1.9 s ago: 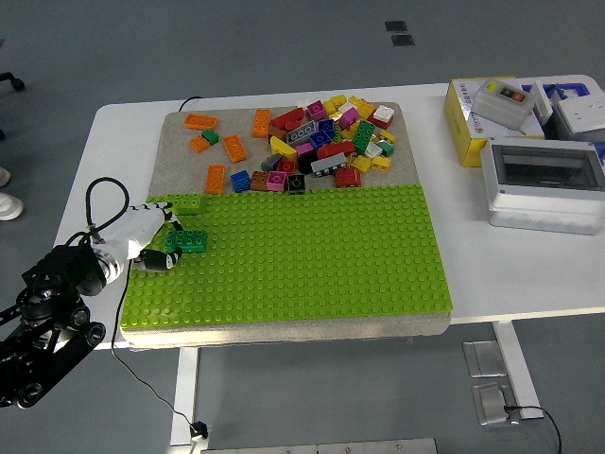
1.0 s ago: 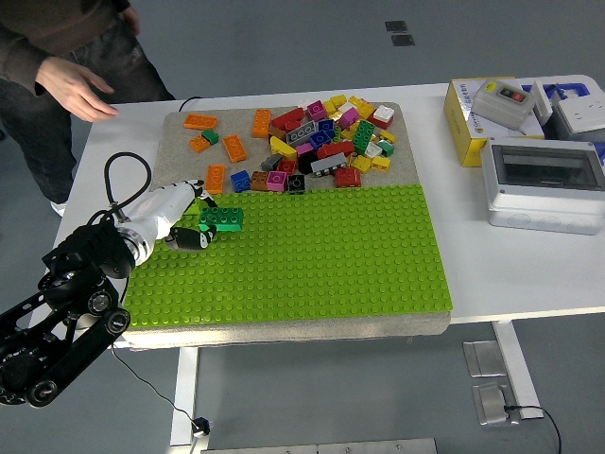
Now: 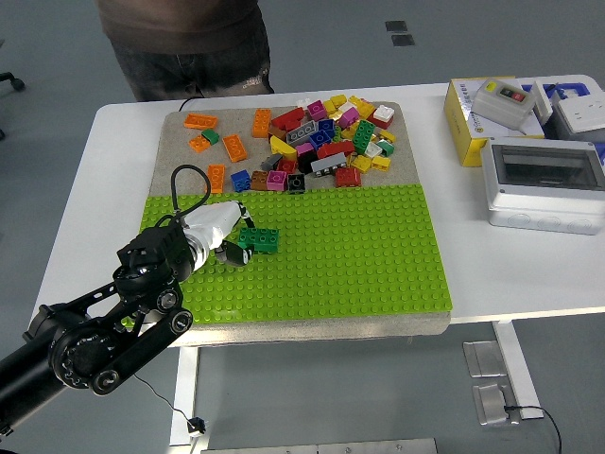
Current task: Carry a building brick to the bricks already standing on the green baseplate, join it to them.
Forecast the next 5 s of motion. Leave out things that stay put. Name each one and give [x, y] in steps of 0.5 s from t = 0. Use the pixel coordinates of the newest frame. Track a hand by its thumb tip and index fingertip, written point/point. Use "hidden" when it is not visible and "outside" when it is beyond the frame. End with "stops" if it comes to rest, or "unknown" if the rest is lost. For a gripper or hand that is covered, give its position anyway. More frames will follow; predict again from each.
lime green long brick: hidden hidden hidden [234, 78] [243, 135] stops
red long brick: [336, 151] [336, 151] [336, 151] [336, 151] [336, 143] [256, 107] [172, 168] [157, 224] stops
human hand on the left: outside [163, 2]/[154, 16] [205, 18]/[197, 37] [235, 66]/[227, 88] [224, 109]/[214, 129] [203, 85]/[198, 106] [166, 159]/[170, 181] [139, 208]/[131, 235] [113, 111]/[102, 131] [88, 68]/[80, 78] [32, 92]/[26, 99]
human hand on the right: outside [168, 2]/[177, 8] [212, 21]/[215, 40] [278, 75]/[283, 96] [339, 131]/[349, 142] [264, 97]/[266, 112] [261, 59]/[259, 71] [301, 50]/[303, 55] [296, 60]/[303, 63] outside outside

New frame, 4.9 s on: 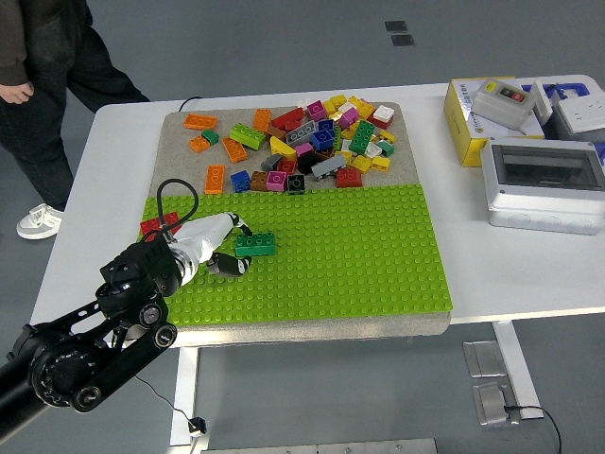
white five-fingered robot hand: [251, 258]/[251, 235] [251, 257]/[251, 235] [251, 263]/[251, 242] [250, 265]/[250, 244] [218, 235]/[216, 217] [178, 209]/[174, 189] [150, 225]/[139, 188] [163, 218]/[149, 181] [152, 190]/[141, 152] [127, 182]/[125, 134] [115, 185]/[114, 136]

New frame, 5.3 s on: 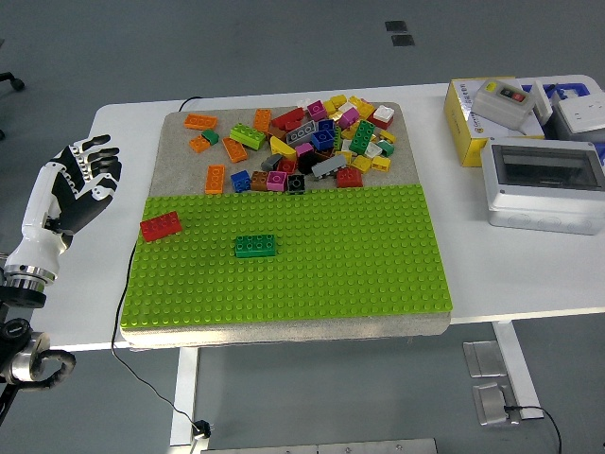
blue square brick: [241, 181] [241, 181] [241, 181] [241, 181] [241, 181] [241, 181] [241, 181] [241, 181] [239, 179] [236, 170] [214, 158]
white five-fingered robot hand: [111, 186]/[110, 137] [117, 189]/[118, 143] [121, 193]/[123, 146] [134, 194]/[132, 150] [156, 195]/[146, 158] [165, 226]/[154, 189] [167, 238]/[156, 204] [169, 239]/[159, 208] [169, 240]/[158, 213] [169, 238]/[159, 216] [170, 236]/[164, 216]
human hand on the left: outside outside outside outside outside outside outside [120, 91]/[119, 107] [222, 124]/[218, 143] [242, 165]/[232, 178] [221, 150]/[209, 165]
human hand on the right: outside outside outside outside outside outside outside outside outside [318, 29]/[323, 33] [332, 34]/[338, 39]

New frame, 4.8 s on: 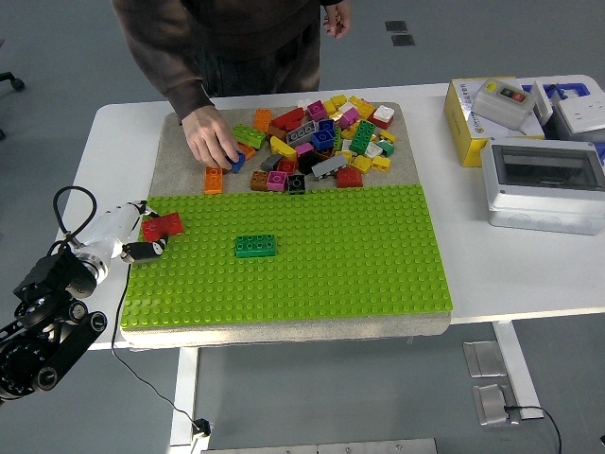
red long brick: [163, 227] [171, 227] [194, 228] [208, 237] [210, 241] [215, 247] stops
blue square brick: [234, 161] [184, 155] [140, 164] hidden [161, 282] [163, 283] stops
blue square brick: [322, 140] [322, 140] [322, 140] [322, 140] [322, 140] [322, 140] [308, 121] [163, 181] hidden hidden hidden
white five-fingered robot hand: [167, 236]/[160, 217] [174, 236]/[171, 216] [195, 237]/[195, 216] [209, 247]/[208, 225] [211, 251]/[210, 230] [216, 257]/[215, 236] [218, 257]/[217, 236] stops
human hand on the left: [240, 152]/[231, 167] [192, 147]/[177, 160] [145, 171]/[125, 185] [130, 248]/[110, 265] [169, 244]/[164, 267] [222, 128]/[212, 140] [293, 110]/[290, 129] [171, 172]/[154, 191] [144, 227]/[131, 246] [149, 235]/[138, 255] [261, 119]/[261, 131]
human hand on the right: [332, 33]/[337, 38] [332, 36]/[339, 41] [329, 34]/[337, 41] [320, 25]/[328, 31] [318, 21]/[325, 29] [315, 24]/[320, 30] [317, 28]/[323, 33] stops

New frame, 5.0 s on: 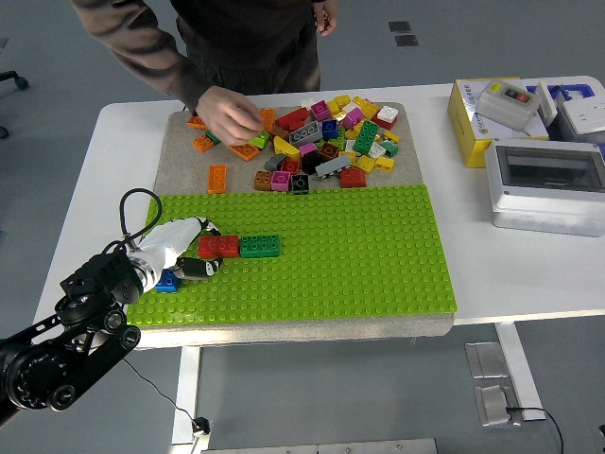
brown square brick: [328, 153] [326, 145] [290, 124] [157, 173] [165, 199] [169, 215] stops
white five-fingered robot hand: [221, 259]/[220, 235] [220, 254]/[218, 224] [220, 248]/[213, 216] [231, 254]/[223, 227] [232, 260]/[223, 238] [233, 265]/[224, 244] [234, 257]/[223, 239] [221, 228]/[209, 211] [196, 202]/[185, 179] [179, 209]/[176, 181] [168, 223]/[176, 196]
human hand on the left: [261, 119]/[261, 131] [330, 129]/[326, 147] [293, 114]/[293, 132] [165, 164]/[149, 181] [152, 173]/[137, 186] [138, 114]/[125, 121] [129, 16]/[117, 18] outside outside outside outside
human hand on the right: [320, 29]/[324, 35] [319, 28]/[323, 35] [320, 29]/[324, 36] [321, 31]/[326, 38] [324, 32]/[327, 38] [326, 41]/[329, 47] [298, 56]/[303, 62] [255, 59]/[263, 65] outside outside outside

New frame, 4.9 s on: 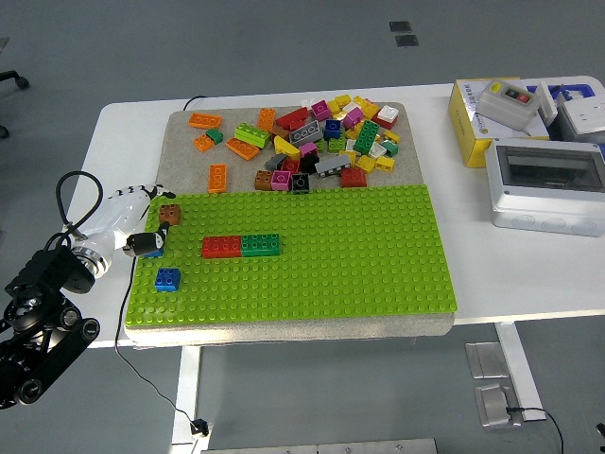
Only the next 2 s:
white five-fingered robot hand: [167, 223]/[175, 196] [169, 221]/[180, 196] [167, 222]/[174, 191] [166, 224]/[169, 186] [172, 225]/[170, 184]

